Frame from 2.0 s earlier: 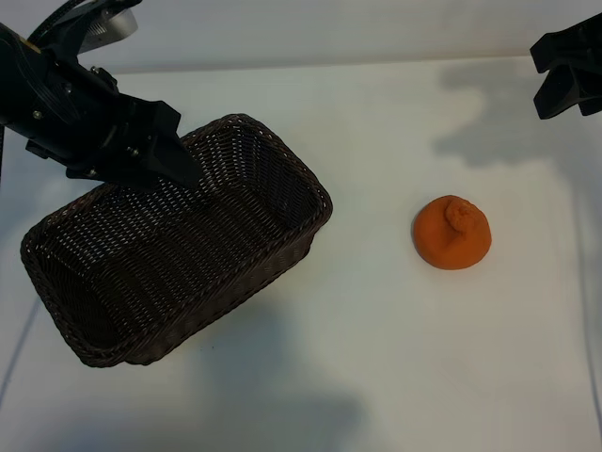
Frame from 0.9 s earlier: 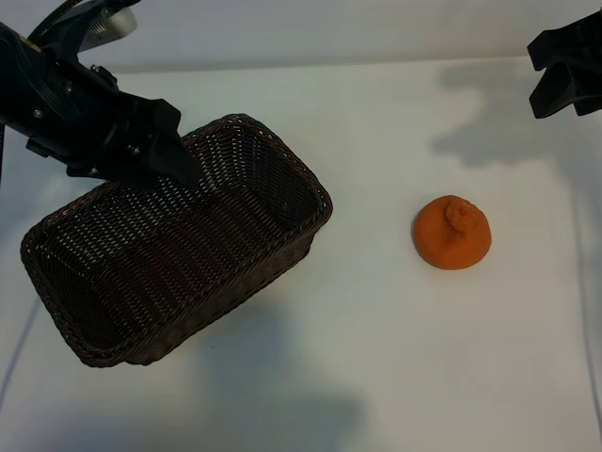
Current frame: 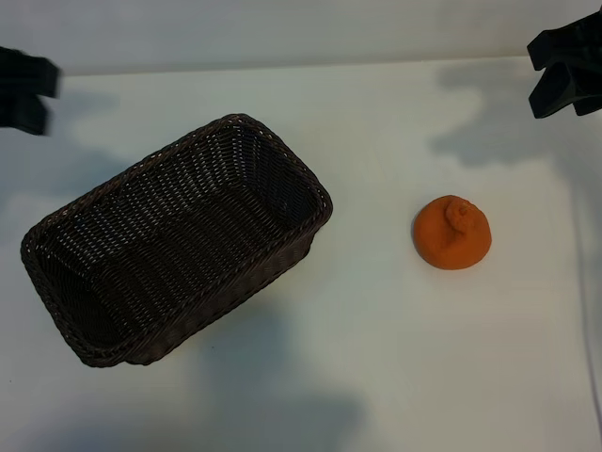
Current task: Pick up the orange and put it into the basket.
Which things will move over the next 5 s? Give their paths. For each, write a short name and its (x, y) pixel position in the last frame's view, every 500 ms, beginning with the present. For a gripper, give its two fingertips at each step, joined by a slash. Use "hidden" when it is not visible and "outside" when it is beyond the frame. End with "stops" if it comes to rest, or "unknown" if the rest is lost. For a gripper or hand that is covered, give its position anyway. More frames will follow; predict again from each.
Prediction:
dark brown wicker basket: (175, 241) (175, 241) (175, 241) (175, 241) (175, 241) (175, 241) (175, 241) (175, 241) (187, 237) (193, 239) (192, 215)
robot's left gripper: outside/(40, 118) outside outside outside outside/(8, 282) outside/(39, 266) (19, 291)/(62, 263) (50, 293)/(89, 264) (68, 285)/(79, 276) (68, 281)/(79, 273) (68, 232)/(79, 225)

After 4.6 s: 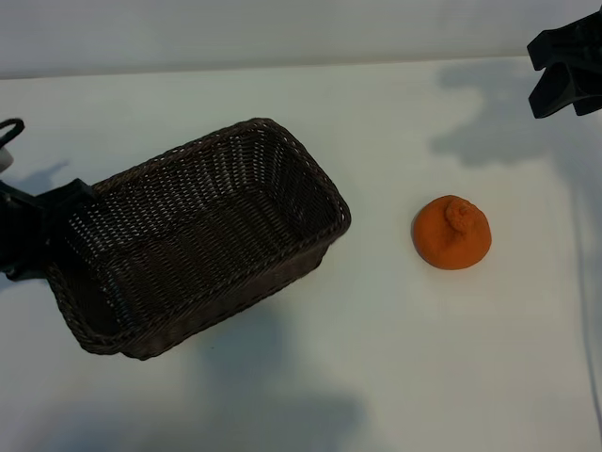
dark brown wicker basket: (194, 239) (192, 209) (190, 178) (188, 147) (219, 146) (252, 147) (277, 148) (268, 160) (275, 182) (277, 177) (284, 186)
robot's left gripper: (66, 276)/(77, 268) (68, 219)/(79, 212) (55, 179)/(67, 174) (44, 139)/(56, 135) (58, 136)/(70, 131) (138, 156)/(148, 152) (147, 133)/(158, 130) (143, 137)/(155, 134) (159, 165)/(170, 162) (165, 159)/(176, 157) (173, 168)/(183, 166)

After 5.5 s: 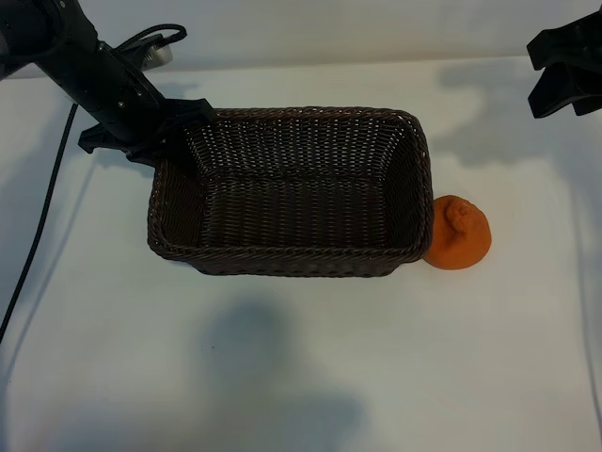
robot's left gripper: (185, 171)/(195, 169) (184, 171)/(198, 169) (175, 181)/(213, 171) (175, 187)/(212, 177) (148, 175)/(189, 167) (96, 109)/(143, 102) (87, 95)/(135, 89) (80, 86)/(130, 78) (88, 173)/(136, 167) (117, 231)/(161, 225) (120, 227)/(163, 222)

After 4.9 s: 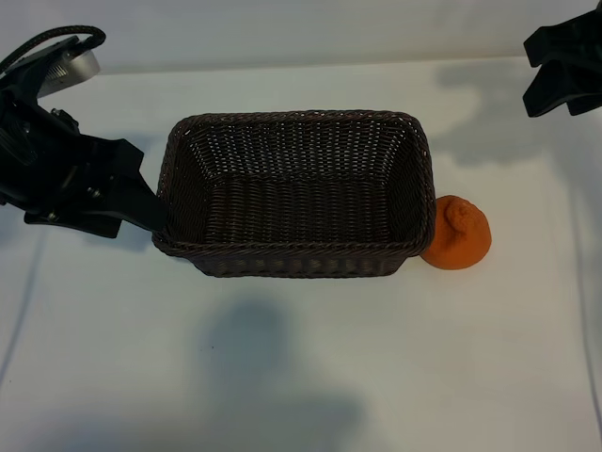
orange: (451, 233) (451, 233) (451, 233) (451, 233) (451, 233) (451, 233) (451, 233) (451, 233) (452, 233) (453, 233) (474, 218)
robot's left gripper: (120, 229)/(163, 223) (121, 222)/(164, 218) (122, 219)/(164, 217) (122, 215)/(164, 212) (122, 214)/(164, 212) (122, 214)/(164, 212) (124, 207)/(166, 204) (124, 207)/(166, 203) stops
robot's right gripper: (532, 106)/(568, 105) (529, 103)/(564, 100) (520, 139)/(561, 133) (515, 175)/(554, 169) (497, 192)/(534, 187) (483, 181)/(518, 176) (475, 191)/(509, 185) (449, 227)/(482, 219) (449, 231)/(481, 224) (459, 233)/(468, 232) (474, 223)/(480, 222)

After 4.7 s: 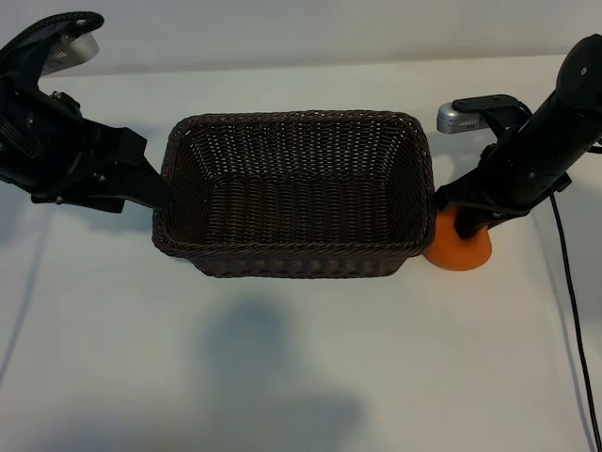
orange: (453, 234) (485, 209) (499, 190) (498, 176) (497, 161) (428, 158) (352, 163) (319, 169) (322, 187) (330, 203) (330, 209)
robot's right gripper: (460, 236)/(466, 235) (495, 212)/(501, 211) (517, 168)/(523, 166) (524, 143)/(531, 141) (517, 146)/(524, 144) (431, 154)/(437, 151) (344, 163)/(350, 159) (318, 161)/(324, 157) (319, 189)/(324, 185) (329, 197)/(334, 193) (328, 209)/(333, 206)

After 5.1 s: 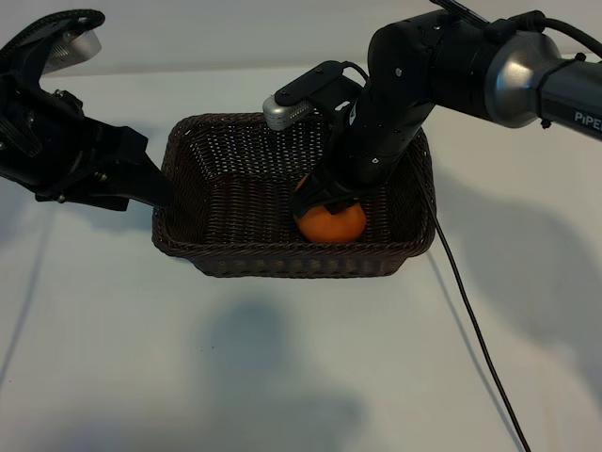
robot's right gripper: (327, 209)/(333, 205) (311, 215)/(344, 192) (309, 197)/(340, 175) (312, 171)/(343, 148) (320, 152)/(353, 128) (355, 123)/(390, 100) (431, 68)/(470, 50) (486, 116)/(522, 101) (505, 137)/(541, 122) (518, 131)/(555, 116) (522, 124)/(560, 110)

